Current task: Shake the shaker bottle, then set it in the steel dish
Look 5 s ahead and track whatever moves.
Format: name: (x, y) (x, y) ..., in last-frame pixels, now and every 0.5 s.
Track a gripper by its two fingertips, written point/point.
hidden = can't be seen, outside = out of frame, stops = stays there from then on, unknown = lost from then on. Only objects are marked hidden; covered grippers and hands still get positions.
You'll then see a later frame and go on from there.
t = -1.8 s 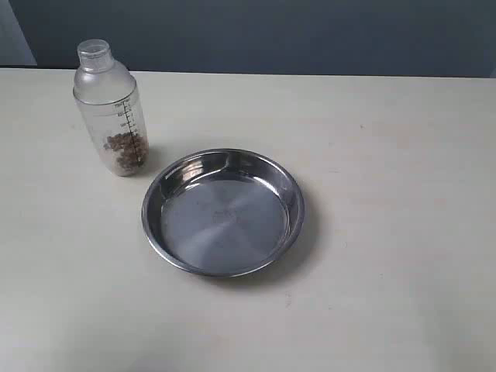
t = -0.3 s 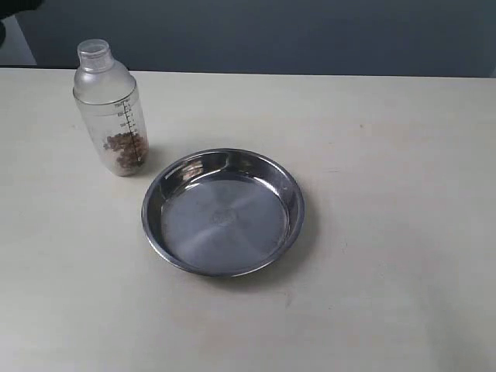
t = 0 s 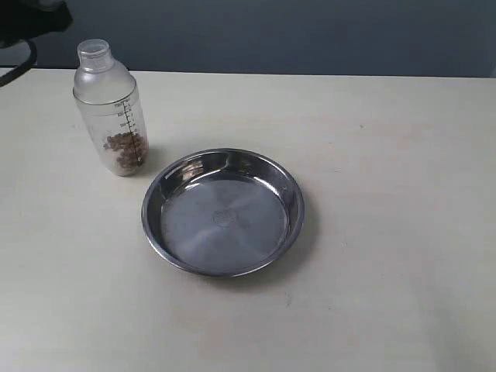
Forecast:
clear plastic shaker bottle: (111, 109) (111, 109) (110, 109) (112, 107) (114, 106) (126, 94) (142, 79) (157, 64) (164, 89) (177, 111) (186, 115)
robot's left gripper: outside (44, 2)/(114, 15) (69, 72)/(126, 78) (88, 86)/(140, 93) (98, 96)/(140, 102) (100, 98)/(143, 106) (100, 42)/(144, 49) (148, 54)/(207, 59) (188, 112)/(245, 134) (182, 120)/(237, 139) (174, 61)/(235, 78)

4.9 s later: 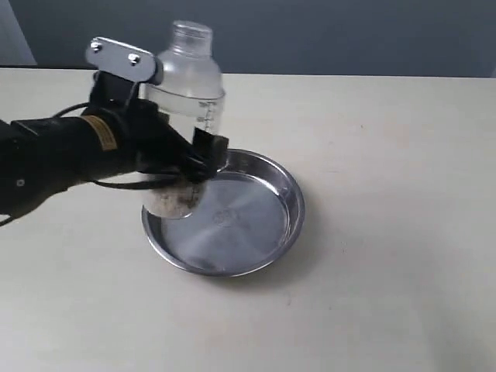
clear plastic shaker bottle: (182, 122) (202, 87) (215, 84) (221, 128) (215, 113) (209, 84) (206, 59) (206, 41) (214, 66) (213, 125) (217, 94)
robot's left gripper: (160, 114)/(215, 127) (170, 21)/(236, 32) (208, 94)/(267, 121) (208, 60)/(272, 87) (194, 107)/(251, 133) (197, 54)/(260, 82) outside/(260, 18) (184, 27)/(252, 49) (201, 97)/(259, 123) (197, 114)/(254, 136) (194, 3)/(265, 24)

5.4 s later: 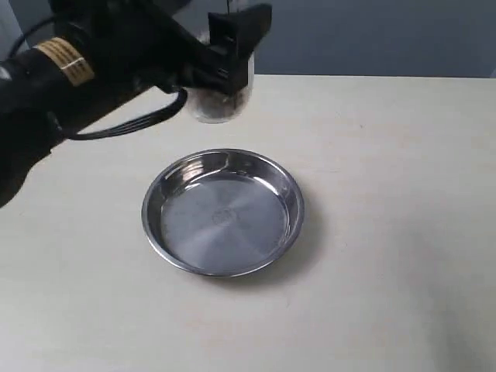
clear plastic shaker bottle: (212, 23) (199, 119) (221, 90) (222, 66) (217, 119) (226, 133) (224, 145) (221, 158) (225, 106) (210, 91) (200, 19)
robot's left gripper: outside/(252, 10) (180, 103)/(240, 123) (198, 78)/(259, 99) (203, 45)/(268, 65) (202, 103)/(260, 127) (210, 116)/(265, 145) (205, 37)/(271, 63) (206, 20)/(274, 46) (212, 75)/(273, 102) (213, 79)/(273, 112) (175, 58)/(237, 80)

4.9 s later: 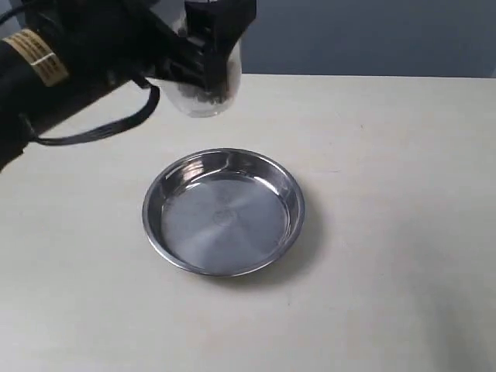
clear plastic shaker bottle: (198, 19) (206, 51) (206, 74) (206, 17) (208, 32) (218, 96) (228, 124) (230, 147) (230, 152) (237, 157) (234, 158)
robot's left gripper: outside/(239, 3) (185, 115)/(239, 135) outside/(246, 3) (181, 12)/(248, 32) (191, 86)/(248, 105) (198, 87)/(254, 104) (207, 120)/(256, 134) (211, 139)/(259, 156) (207, 136)/(255, 153) (218, 139)/(265, 160) (213, 128)/(263, 151)

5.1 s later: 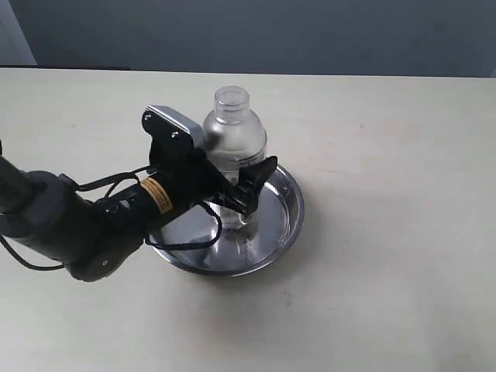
robot's left gripper: (215, 126)/(265, 149) (203, 70)/(262, 97) (180, 3)/(200, 14) outside (86, 2)/(87, 3) outside outside outside outside outside outside

